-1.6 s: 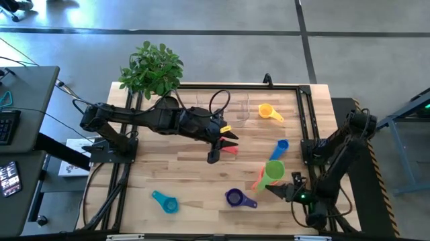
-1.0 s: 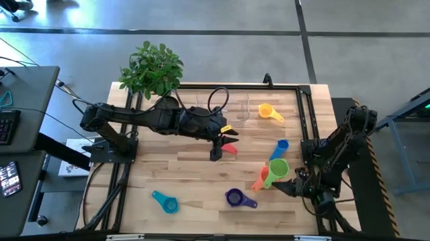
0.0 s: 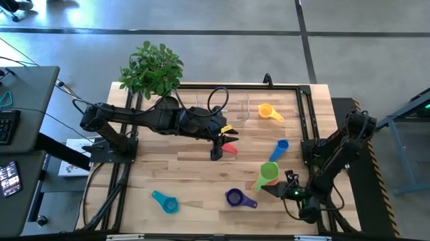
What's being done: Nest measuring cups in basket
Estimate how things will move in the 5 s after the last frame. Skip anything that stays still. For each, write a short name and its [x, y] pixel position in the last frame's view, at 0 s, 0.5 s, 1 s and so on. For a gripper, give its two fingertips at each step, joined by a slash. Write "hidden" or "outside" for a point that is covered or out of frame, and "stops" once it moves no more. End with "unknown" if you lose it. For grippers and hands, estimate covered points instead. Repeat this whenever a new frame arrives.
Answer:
green measuring cup: [268, 175] [267, 176] [267, 178] [266, 177] [263, 173] [261, 170] stops
robot's left gripper: [238, 134]/[239, 139] [238, 134]/[239, 139] [238, 134]/[239, 139] [238, 134]/[239, 139] [237, 135]/[238, 140] [238, 135]/[238, 140] [238, 135]/[238, 140] [238, 135]/[238, 140] [238, 131]/[238, 135] [231, 122]/[231, 126] [217, 112]/[218, 116]
robot's right gripper: [262, 187]/[262, 187] [262, 190]/[262, 190] [262, 191]/[262, 191] [261, 191]/[261, 191] [257, 185]/[257, 185] [253, 180]/[253, 180] [252, 180]/[253, 181] [255, 186]/[256, 187] [257, 168]/[257, 168] [263, 145]/[263, 143] [272, 131]/[273, 128]

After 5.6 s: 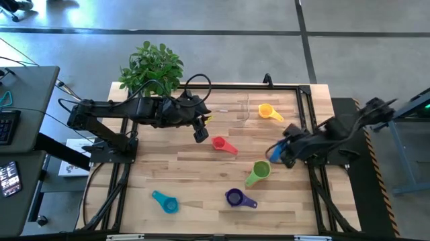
robot's left gripper: [211, 112]/[213, 116] [211, 112]/[213, 116] [211, 112]/[213, 116] [211, 112]/[213, 116] [211, 112]/[213, 116] [211, 112]/[213, 116] [212, 115]/[213, 119] [209, 121]/[210, 125] [198, 119]/[200, 123] [182, 111]/[183, 115] [173, 114]/[175, 118]
robot's right gripper: [280, 153]/[282, 150] [276, 170]/[278, 168] [278, 169]/[280, 168] [274, 169]/[277, 168] [266, 163]/[269, 162] [259, 161]/[262, 160] [260, 156]/[262, 155] [241, 153]/[242, 152] [236, 145]/[236, 141] [232, 149]/[232, 143] [228, 175]/[229, 169]

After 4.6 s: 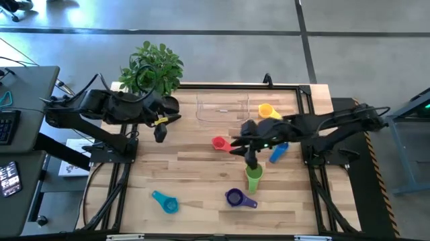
purple measuring cup: [239, 199] [239, 199] [239, 199] [239, 199] [238, 201] [236, 202] [242, 196] [251, 186] [253, 181] [253, 179] [253, 177]
robot's right gripper: [230, 152]/[231, 146] [230, 179]/[231, 173] [232, 189]/[233, 183] [234, 192]/[234, 186] [235, 191]/[235, 187] [236, 191]/[236, 191] [239, 187]/[239, 187] [259, 175]/[259, 175] [263, 169]/[263, 169] stops

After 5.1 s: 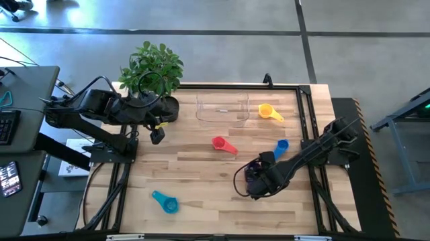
robot's left gripper: [173, 114]/[175, 118] [173, 114]/[175, 118] [173, 114]/[175, 118] [173, 114]/[175, 118] [173, 114]/[175, 118] [173, 114]/[175, 118] [173, 114]/[175, 118] [173, 114]/[175, 118] [173, 108]/[174, 112] [172, 103]/[174, 107] [171, 101]/[174, 105]
robot's right gripper: [261, 170]/[264, 169] [246, 179]/[249, 179] [234, 187]/[237, 186] [239, 187]/[243, 186] [246, 188]/[250, 187] [240, 182]/[243, 181] [239, 163]/[242, 161] [241, 142]/[243, 140] [251, 117]/[253, 114] [261, 112]/[263, 110] [263, 115]/[264, 112]

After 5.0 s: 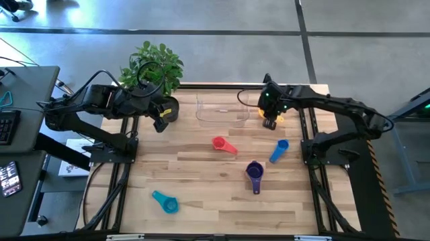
yellow measuring cup: [269, 112] [269, 112] [269, 112] [269, 113] [272, 116] [274, 118] [271, 128] [267, 157] [259, 175] stops
robot's right gripper: [263, 115]/[264, 112] [264, 119]/[264, 116] [265, 118]/[266, 115] [264, 119]/[265, 116] [265, 119]/[266, 118] [266, 118]/[266, 118] [262, 128]/[262, 128] [260, 153]/[260, 153] [249, 171]/[249, 171] stops

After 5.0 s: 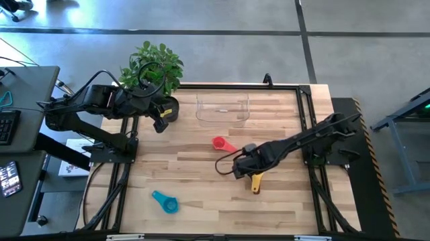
robot's left gripper: [172, 101]/[174, 105] [172, 101]/[174, 105] [172, 101]/[174, 105] [172, 101]/[174, 105] [172, 101]/[174, 105] [172, 101]/[174, 105] [172, 101]/[174, 105] [173, 107]/[175, 112] [161, 125]/[163, 129] [159, 137]/[162, 140] [172, 142]/[174, 145]
robot's right gripper: [249, 170]/[249, 170] [248, 172]/[248, 172] [247, 174]/[250, 173] [234, 176]/[237, 175] [237, 188]/[240, 187] [244, 186]/[248, 185] [248, 187]/[251, 186] [237, 187]/[240, 186] [232, 167]/[235, 165] [237, 140]/[239, 137] [253, 118]/[255, 114]

